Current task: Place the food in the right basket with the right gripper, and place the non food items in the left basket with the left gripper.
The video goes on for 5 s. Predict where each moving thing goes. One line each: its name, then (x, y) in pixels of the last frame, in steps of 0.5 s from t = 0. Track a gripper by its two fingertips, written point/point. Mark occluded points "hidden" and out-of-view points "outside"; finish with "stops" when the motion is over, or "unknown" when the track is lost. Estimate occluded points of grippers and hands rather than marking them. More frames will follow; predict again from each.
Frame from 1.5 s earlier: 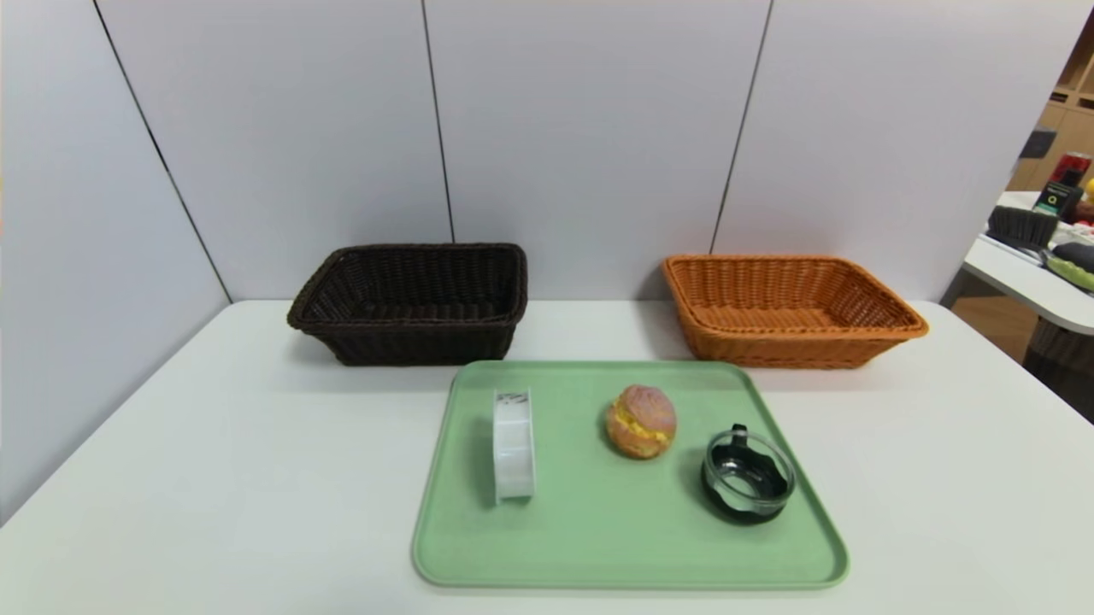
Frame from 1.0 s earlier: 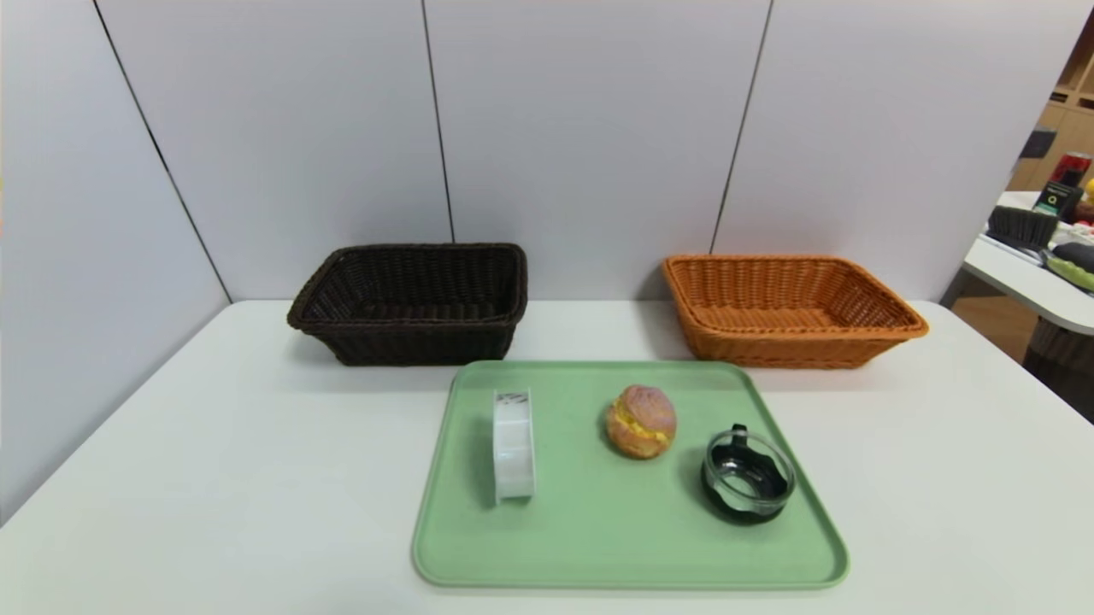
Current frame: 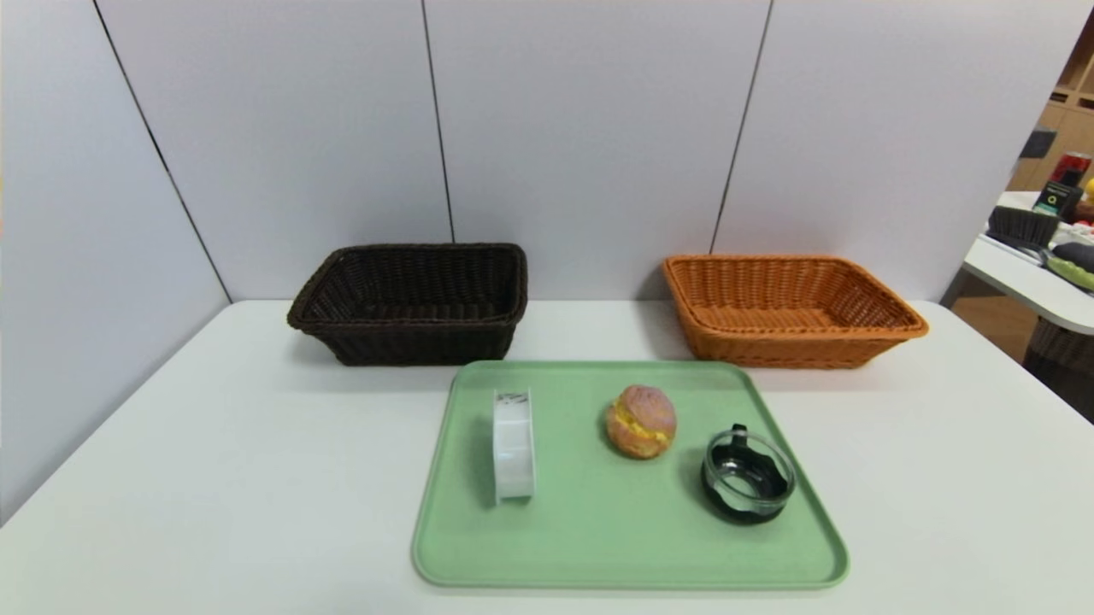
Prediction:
robot's left gripper: outside outside (18, 530)/(130, 559) (150, 418)/(239, 437) (272, 420)/(347, 447) (368, 401)/(445, 430) (422, 399)/(516, 416) (470, 398)/(570, 406) (467, 414)/(560, 419) (476, 426)/(558, 430) (501, 429)/(531, 431)
robot's right gripper: outside outside outside (1000, 497)/(1083, 469) (941, 513)/(1009, 478) (911, 532)/(968, 488) (906, 543)/(963, 498) stops

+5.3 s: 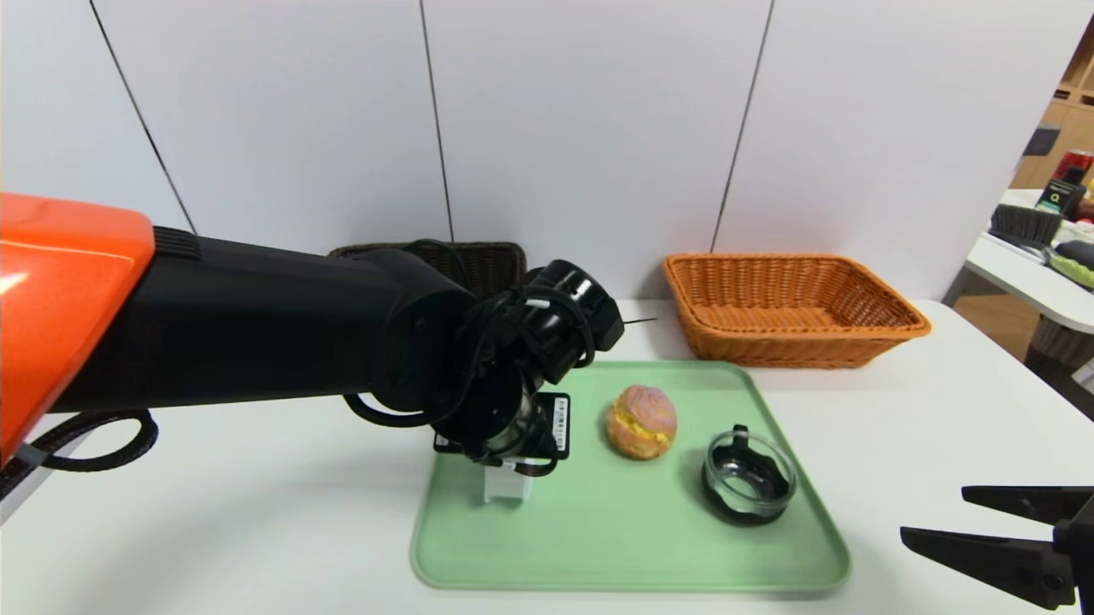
white plastic spool: (508, 446) (490, 393) (443, 301) (405, 255) (386, 268) (384, 287) (384, 292) (383, 292) (381, 292) hidden hidden
robot's left gripper: (500, 428)/(531, 429) (488, 388)/(519, 389) (430, 269)/(459, 268) (393, 223)/(418, 223) (374, 248)/(396, 248) (377, 278)/(399, 278) (377, 283)/(398, 283) (369, 281)/(406, 281) (354, 261)/(410, 263) (332, 222)/(401, 225) (340, 246)/(424, 250)
robot's right gripper: (908, 540)/(965, 498) (908, 541)/(967, 499) (912, 551)/(971, 508) (914, 547)/(974, 507) (916, 551)/(976, 510) stops

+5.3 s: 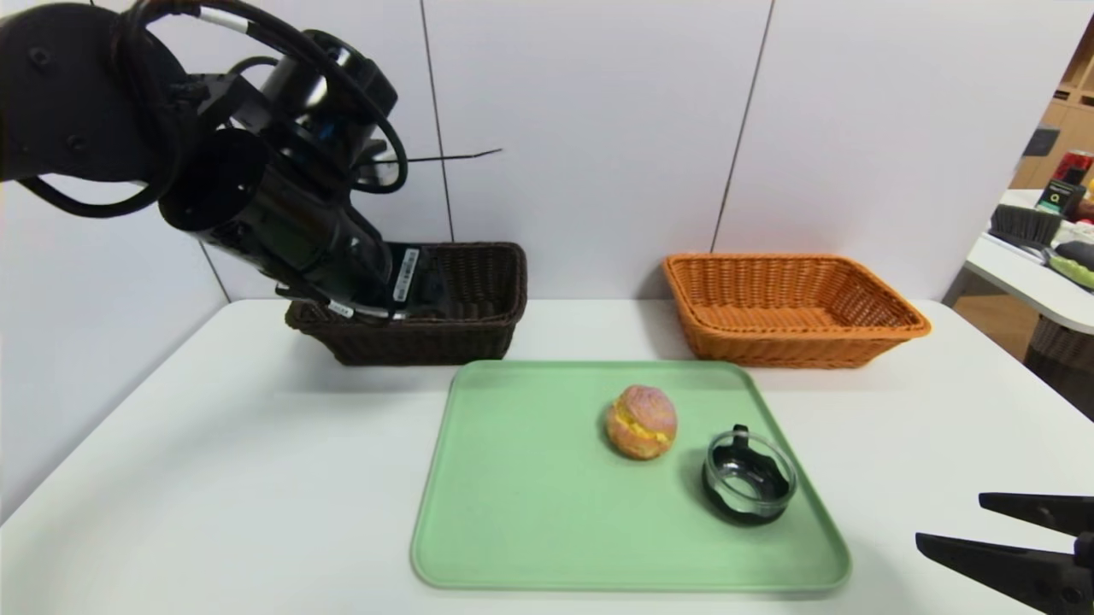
cream puff: (641, 422) (641, 422) (641, 422) (641, 422) (641, 422) (641, 422) (640, 423) (639, 424) (638, 425) (673, 361) (708, 297)
robot's left gripper: (353, 295)/(444, 305) (373, 365)/(472, 380) (420, 398)/(515, 414) (424, 395)/(518, 412) (423, 394)/(517, 411) (422, 394)/(516, 411) (421, 393)/(515, 409) (421, 393)/(515, 409) (420, 392)/(514, 408) (424, 385)/(518, 400) (424, 382)/(519, 396)
robot's right gripper: (923, 546)/(982, 504) (918, 524)/(976, 482) (869, 463)/(920, 424) (727, 386)/(779, 350) (646, 378)/(705, 346) (619, 400)/(682, 364) (613, 419)/(674, 378) (607, 441)/(668, 399) (625, 439)/(656, 417) (629, 416)/(656, 399) (672, 314)/(701, 304)

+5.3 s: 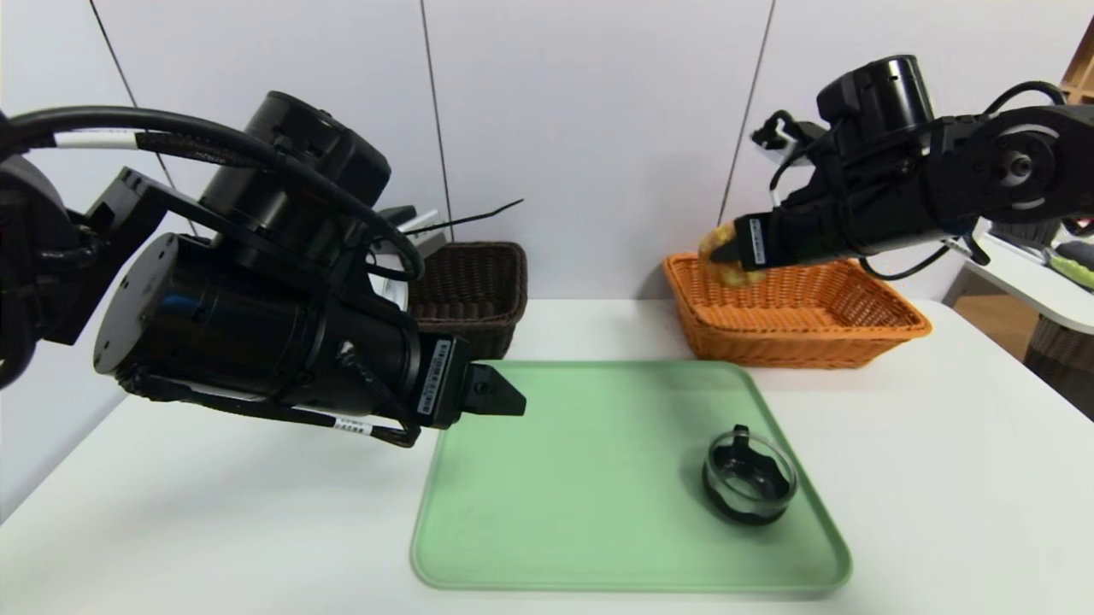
cream puff: (732, 255) (764, 277) (758, 293) (756, 297) (754, 300) (751, 304) (749, 307) (749, 307) (749, 307) (749, 307) hidden
robot's left gripper: (424, 382)/(519, 397) (426, 382)/(520, 397) (424, 383)/(518, 396) (423, 383)/(516, 396) (422, 383)/(516, 396) (422, 382)/(516, 395) (426, 376)/(519, 388) (487, 361)/(577, 378) (547, 383)/(639, 411) (600, 405)/(700, 429) (617, 417)/(714, 441)
robot's right gripper: (722, 258)/(752, 254) (754, 277)/(782, 275) (746, 298)/(772, 296) (747, 302)/(773, 300) (738, 303)/(784, 300) (748, 269)/(806, 265) (777, 256)/(847, 252) (827, 294)/(911, 291) (874, 339)/(968, 336) (884, 353)/(980, 352) (886, 358)/(983, 360)

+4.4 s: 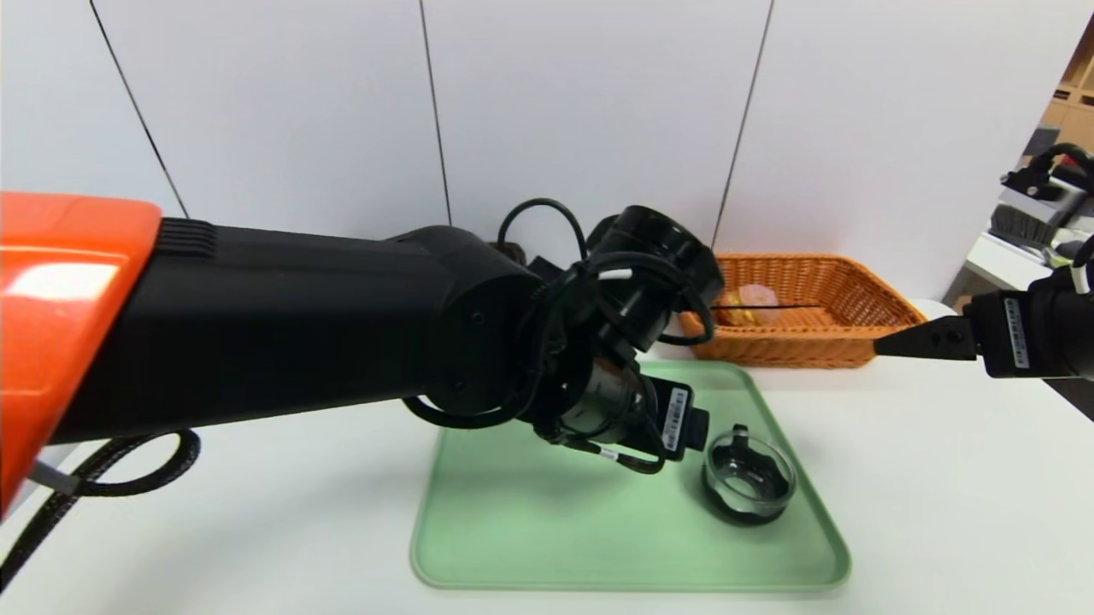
glass cup with black base: (747, 475) (747, 475) (747, 475) (746, 477) (745, 479) (739, 482) (730, 489) (705, 468) (668, 428) (631, 389) (528, 305)
robot's left gripper: (590, 400)/(689, 426) (615, 414)/(712, 437) (634, 424)/(732, 450) (630, 427)/(722, 458) (626, 432)/(717, 464) (620, 436)/(711, 469) (630, 438)/(703, 464) (663, 450)/(667, 451) (661, 440)/(666, 442) (601, 378)/(606, 378) (489, 298)/(493, 298)

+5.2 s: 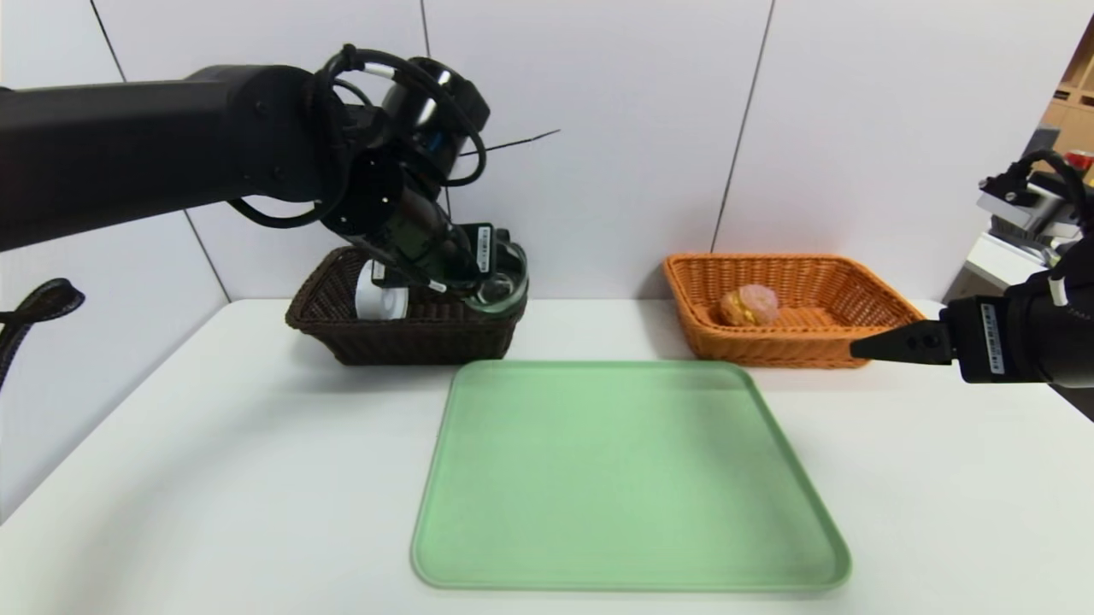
glass cup with black base: (492, 277) (454, 266) (459, 283) (461, 292) (463, 294) stops
robot's left gripper: (460, 276)/(464, 276) (422, 264)/(426, 264) (431, 283)/(435, 282) (439, 296)/(442, 296) (439, 296)/(442, 296) (422, 296)/(459, 294) (405, 263)/(464, 260) (372, 249)/(450, 248) (293, 272)/(394, 276) (183, 376)/(301, 390) (20, 504)/(157, 512)
robot's right gripper: (861, 355)/(954, 353) (857, 358)/(949, 356) (852, 361)/(943, 358) (849, 366)/(941, 362) (849, 366)/(940, 362) (849, 367)/(940, 363) (850, 355)/(941, 352) (881, 338)/(974, 333) (972, 371)/(1063, 355) outside outside

